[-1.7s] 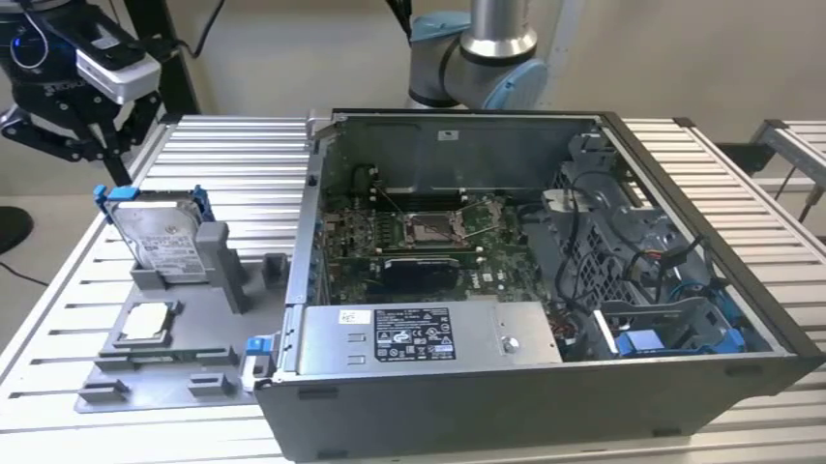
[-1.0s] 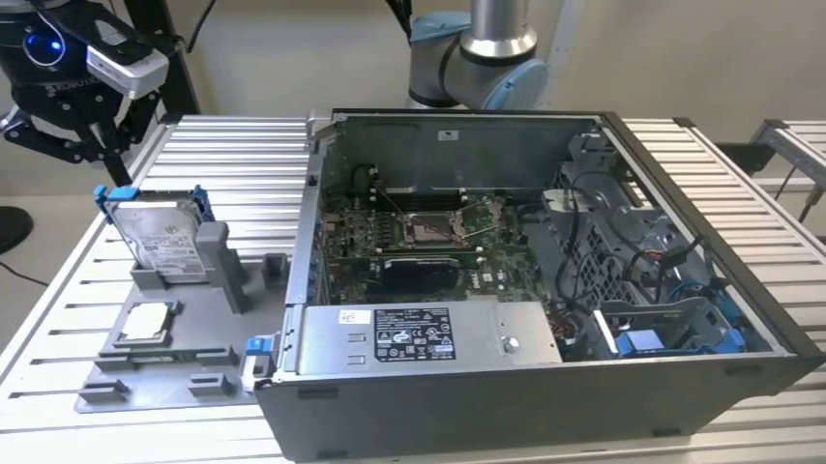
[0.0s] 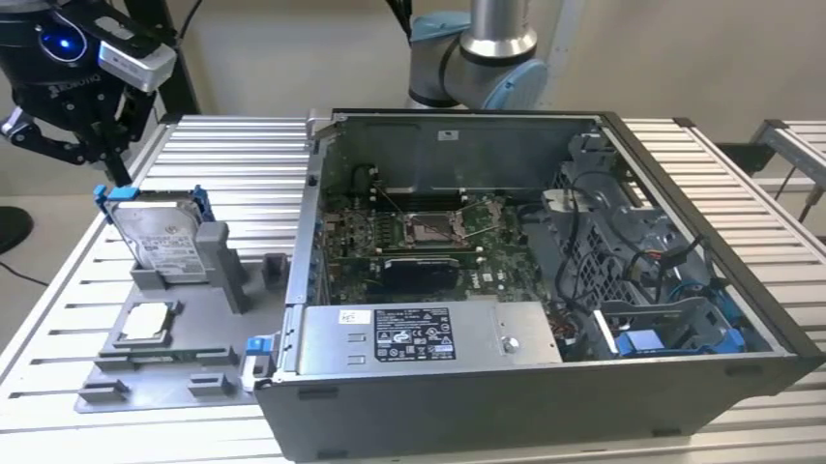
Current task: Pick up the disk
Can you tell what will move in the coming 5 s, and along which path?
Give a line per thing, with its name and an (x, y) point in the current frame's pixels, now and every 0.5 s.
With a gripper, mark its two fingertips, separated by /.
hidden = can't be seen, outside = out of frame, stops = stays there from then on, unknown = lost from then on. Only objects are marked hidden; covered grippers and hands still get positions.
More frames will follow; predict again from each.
gripper: (124, 183)/(124, 183) (124, 183)/(124, 183) (123, 184)/(123, 184) (123, 184)/(123, 184) (122, 184)/(122, 184) (122, 185)/(122, 185) (122, 185)/(122, 185) (122, 186)/(122, 186) (121, 186)/(121, 186) (131, 151)/(100, 204) (131, 152)/(100, 204)

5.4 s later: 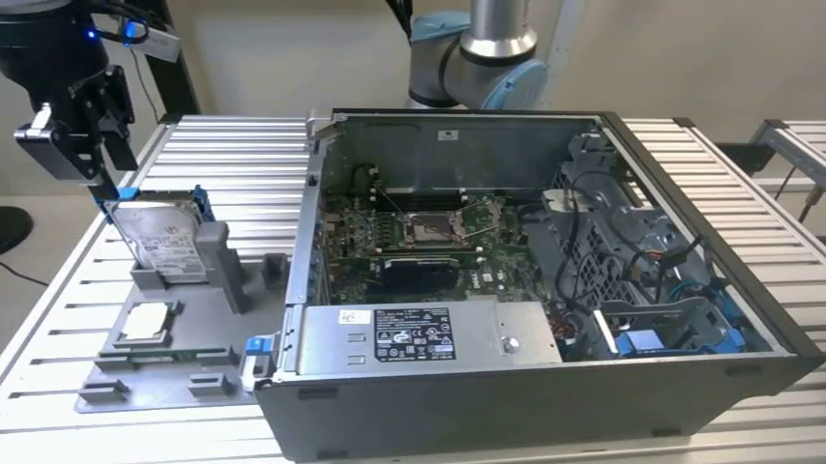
gripper: (132, 152)/(101, 204) (132, 152)/(102, 205) (136, 156)/(108, 210) (139, 162)/(112, 216) (142, 168)/(116, 222) (143, 169)/(117, 223) (143, 169)/(117, 223) (144, 171)/(118, 225) (146, 175)/(121, 229) (149, 179)/(125, 232) (152, 181)/(128, 234)

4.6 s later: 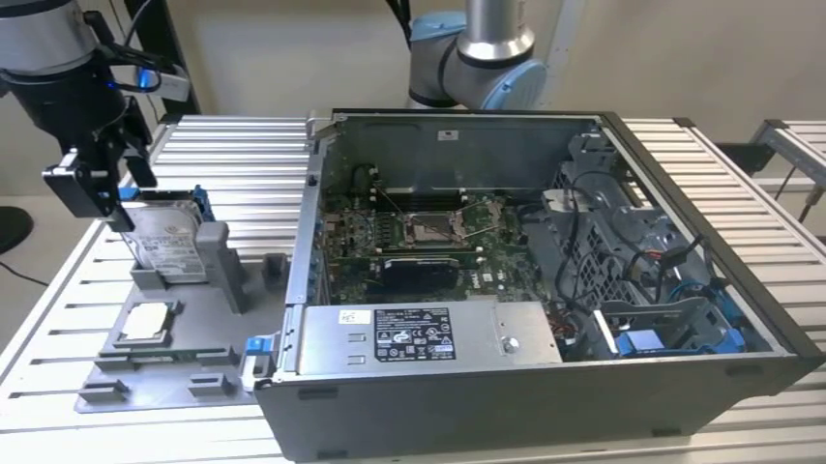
gripper: (150, 179)/(125, 232) (153, 182)/(129, 234) (156, 187)/(132, 239) (158, 192)/(135, 244) (160, 197)/(137, 249) (160, 197)/(138, 249) (161, 195)/(139, 248) (161, 195)/(139, 248) (161, 195)/(139, 247) (157, 216)/(150, 233) (155, 227)/(155, 227)

